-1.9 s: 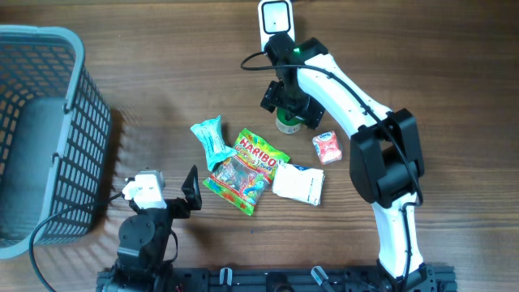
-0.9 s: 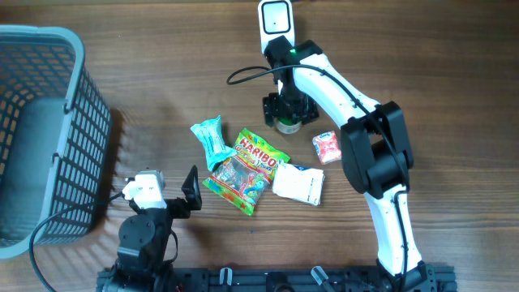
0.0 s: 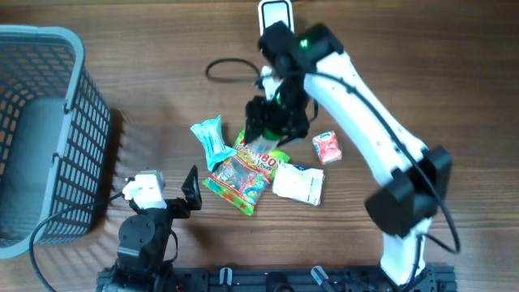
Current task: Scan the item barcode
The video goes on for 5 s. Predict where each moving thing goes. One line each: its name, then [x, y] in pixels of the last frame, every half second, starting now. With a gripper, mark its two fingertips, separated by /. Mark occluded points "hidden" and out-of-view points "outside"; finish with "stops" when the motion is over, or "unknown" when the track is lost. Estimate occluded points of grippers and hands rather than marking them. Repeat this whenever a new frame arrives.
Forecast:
small jar with green lid: [266, 140] hidden hidden hidden [504, 115] [504, 122] [504, 129] stops
small red packet: [327, 148] [327, 148] [327, 148] [327, 148] [327, 148] [327, 148] [327, 148] [327, 148] [327, 149] [328, 151] [304, 147]
robot's right gripper: [248, 142]/[276, 144] [246, 99]/[275, 95] [254, 8]/[280, 3] [285, 19]/[311, 15] [492, 103]/[511, 124] [490, 69]/[509, 108] [343, 151]/[369, 179] [349, 135]/[370, 167] [335, 137]/[349, 172] [331, 147]/[336, 160] [316, 146]/[317, 149]

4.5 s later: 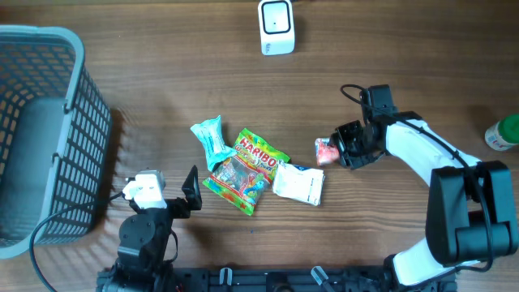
small red packet: [328, 151] [304, 147] [281, 143] [279, 53] hidden hidden hidden [500, 109] stops
white and blue pouch: [298, 183] [298, 183] [298, 183] [298, 183] [298, 183] [298, 183] [298, 183] [298, 183] [298, 183] [301, 184] [316, 179]
robot's right gripper: [331, 147]/[336, 160] [316, 146]/[317, 149] [283, 139]/[284, 143] [284, 47]/[288, 47] outside [370, 13]/[374, 13] [476, 53]/[510, 77] [281, 144]/[317, 140] [277, 181]/[294, 149] [281, 195]/[292, 160] [292, 160]/[311, 129]

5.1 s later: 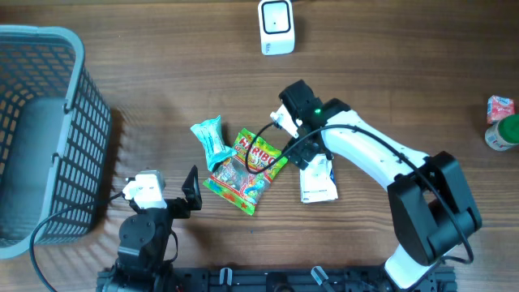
white and blue pouch: [318, 178] [318, 178] [316, 179] [299, 172] [274, 137] hidden [297, 8] [329, 23] [390, 51] [450, 79] [478, 92]
robot's right gripper: [296, 157]/[318, 127] [293, 163]/[332, 158] [297, 175]/[334, 171] [281, 166]/[305, 163] [255, 141]/[266, 141] [287, 41]/[305, 29] [270, 7]/outside [329, 4]/outside [462, 68]/[504, 72] [232, 104]/[260, 98] [203, 144]/[231, 135]

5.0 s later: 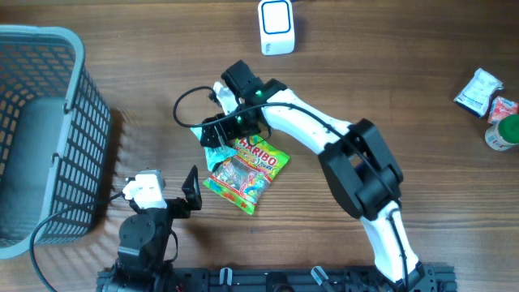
teal packet: [212, 142] [211, 145] [209, 146] [240, 132] [264, 120] [258, 120] [278, 116] [290, 115] [267, 48] [320, 35] [397, 65]
robot's right gripper: [203, 144]/[231, 135] [223, 124]/[231, 125] [201, 150]/[220, 139] [218, 149]/[223, 147] [263, 131]/[267, 137] [256, 122]/[259, 127] [277, 120]/[277, 122] [288, 117]/[290, 122] [270, 34]/[273, 39] [285, 41]/[286, 46] [443, 59]/[446, 65]

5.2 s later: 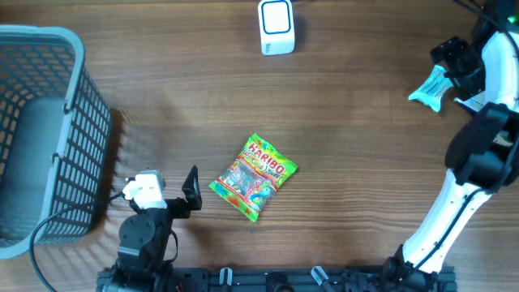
green Haribo candy bag: [253, 177] [253, 177] [234, 164] [227, 129] [229, 110] [245, 85] [294, 28] [295, 23] [318, 32] [315, 29] [451, 47]
robot's right gripper: [436, 61]/[457, 92] [258, 127]/[291, 148] [236, 166]/[237, 166] [229, 126]/[229, 126] [224, 111]/[224, 111] [251, 98]/[251, 98] [294, 10]/[294, 10] outside [329, 22]/[368, 17] [318, 42]/[328, 41] [453, 56]/[454, 56]

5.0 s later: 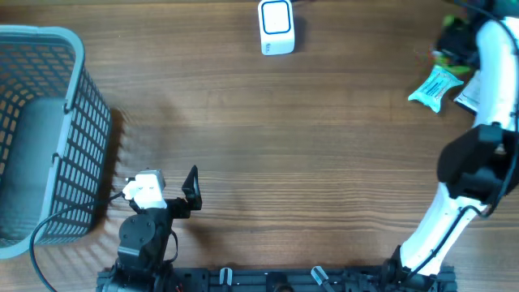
green Haribo candy bag: [451, 47] [514, 104] [516, 104] stops
robot's left gripper: [152, 168]/[193, 168] [152, 168]/[193, 168] [152, 169]/[193, 168] [152, 168]/[193, 168] [152, 169]/[193, 168] [152, 169]/[193, 168] [152, 169]/[193, 168] [146, 154]/[190, 157] [145, 154]/[189, 157] [145, 154]/[189, 156] [137, 155]/[181, 155]
robot's right gripper: [453, 56]/[454, 56] [517, 95]/outside [444, 18]/[489, 42] [425, 47]/[482, 50] [388, 148]/[440, 134] [373, 149]/[412, 147] [373, 149]/[412, 147] [373, 149]/[413, 147] [374, 149]/[413, 147] [378, 148]/[420, 147] [377, 149]/[422, 146]

